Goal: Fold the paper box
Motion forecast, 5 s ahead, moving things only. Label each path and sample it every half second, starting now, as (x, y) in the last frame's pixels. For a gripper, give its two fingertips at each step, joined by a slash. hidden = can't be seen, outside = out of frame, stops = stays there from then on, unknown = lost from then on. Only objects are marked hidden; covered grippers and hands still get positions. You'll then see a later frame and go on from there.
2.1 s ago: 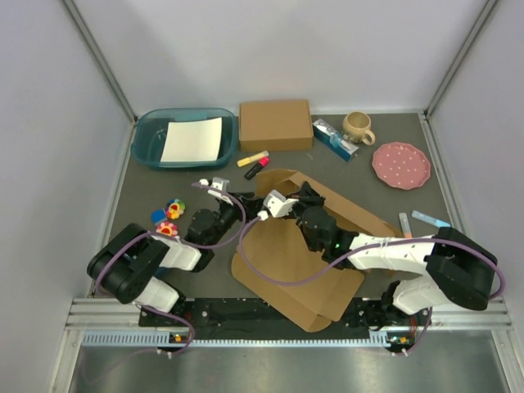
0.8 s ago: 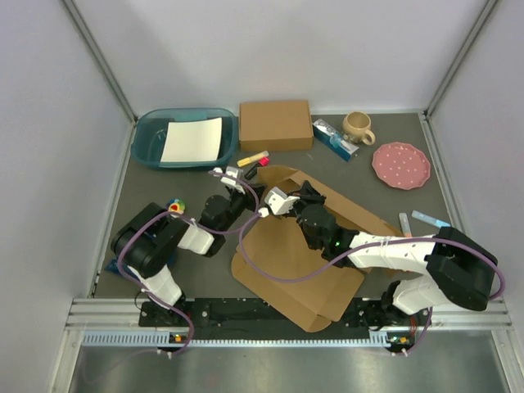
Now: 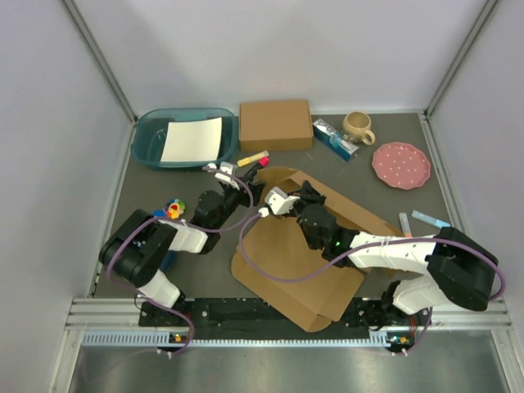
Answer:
robot's left gripper: (253, 177)/(264, 181) (270, 181)/(270, 181) (272, 195)/(272, 195) (282, 203)/(282, 203) (285, 203)/(285, 203) (278, 198)/(278, 198) (277, 198)/(277, 198) (278, 200)/(278, 200) (272, 201)/(274, 202) (246, 187)/(249, 188) (260, 178)/(262, 179)
robot's right gripper: (305, 181)/(305, 181) (306, 181)/(306, 181) (308, 181)/(308, 181) (310, 182)/(310, 182) (310, 187)/(312, 185) (311, 193)/(316, 187) (315, 190)/(316, 189) stops

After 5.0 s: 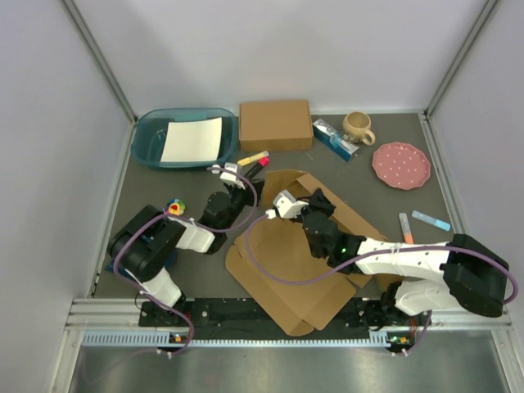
robot's left gripper: (261, 179)/(264, 179) (276, 200)/(280, 202) (281, 207)/(288, 211) (282, 198)/(296, 206) (285, 193)/(300, 203) (295, 190)/(301, 196) (297, 192)/(297, 192) (296, 193)/(296, 193) (293, 193)/(293, 193) (291, 190)/(291, 190) (285, 194)/(285, 195)
robot's right gripper: (317, 190)/(317, 190) (316, 191)/(317, 190) (316, 191)/(316, 190) (315, 191)/(316, 191) (315, 191)/(316, 191) (315, 191)/(316, 191) (314, 192)/(315, 191) (306, 201)/(313, 192) (303, 207)/(323, 188) (307, 197)/(330, 182) (298, 189)/(319, 179)

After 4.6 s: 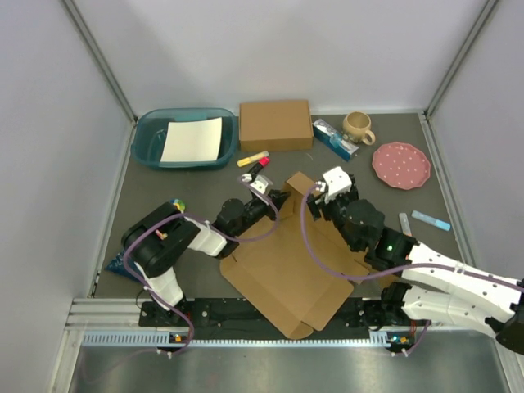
unfolded brown cardboard box: (302, 255) (301, 257) (301, 257) (303, 256) (304, 255) (302, 254) (291, 247) (288, 243) (288, 239) stops
robot's left gripper: (289, 191)/(289, 191) (283, 195)/(285, 196) (280, 195)/(289, 202) (291, 196)/(291, 196) (289, 199)/(292, 202) (285, 200)/(285, 200) (259, 199)/(259, 199) (249, 200)/(249, 200) stops
robot's right gripper: (310, 191)/(332, 179) (296, 188)/(316, 179) (295, 189)/(315, 179) (293, 191)/(313, 181) (293, 194)/(312, 183) (293, 195)/(313, 183) (293, 184)/(317, 173) (344, 182)/(370, 180) (343, 194)/(365, 192) (335, 181)/(354, 175) (341, 180)/(353, 176)

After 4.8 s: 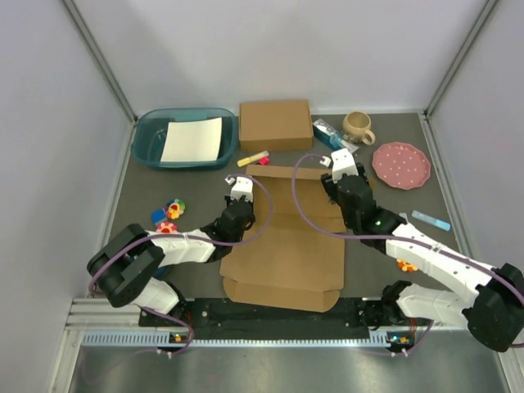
robot's right gripper: (337, 180)/(355, 174) (342, 185)/(346, 184) (328, 194)/(333, 194) (331, 197)/(353, 201) (337, 228)/(355, 236) (332, 229)/(346, 235) (332, 226)/(346, 231) (336, 220)/(348, 225) (336, 218)/(339, 219) (317, 215)/(321, 216) (315, 211)/(330, 212)

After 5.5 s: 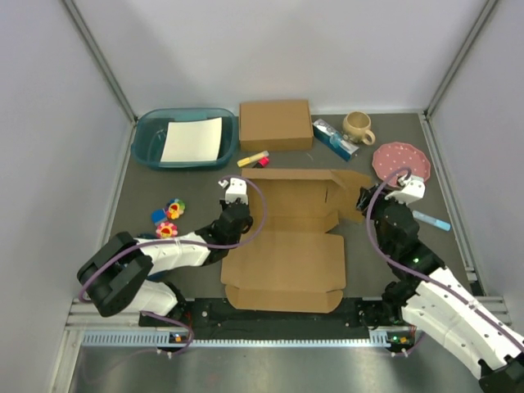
unfolded brown cardboard box: (289, 239) (289, 241) (288, 241) (286, 242) (281, 243) (278, 244) (278, 244) (281, 243) (285, 241) (288, 240) (289, 241)
robot's right gripper: (363, 187)/(378, 191) (377, 186)/(390, 195) (370, 189)/(379, 197) (350, 186)/(359, 192) (336, 198)/(344, 201) (327, 203)/(337, 203) (326, 201)/(336, 200) (324, 203)/(334, 201) (313, 195)/(327, 192) (326, 188)/(331, 188) (328, 191)/(329, 191)

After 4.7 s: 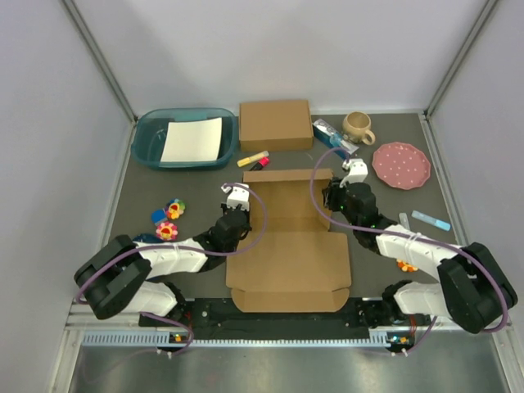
robot's left gripper: (245, 206)/(245, 206) (246, 207)/(246, 207) (245, 207)/(245, 207) (245, 208)/(245, 208) (250, 202)/(250, 202) (252, 200)/(252, 200) (251, 203)/(251, 203) (251, 205)/(251, 205) (248, 202)/(248, 202) (256, 198)/(256, 198) (253, 200)/(253, 200)
robot's right gripper: (324, 189)/(333, 188) (328, 190)/(329, 190) (325, 198)/(333, 197) (328, 203)/(328, 203) (333, 203)/(334, 203) (330, 196)/(335, 196) (325, 201)/(343, 202) (326, 211)/(341, 211) (329, 203)/(331, 203) (327, 194)/(341, 195) (337, 195)/(337, 195)

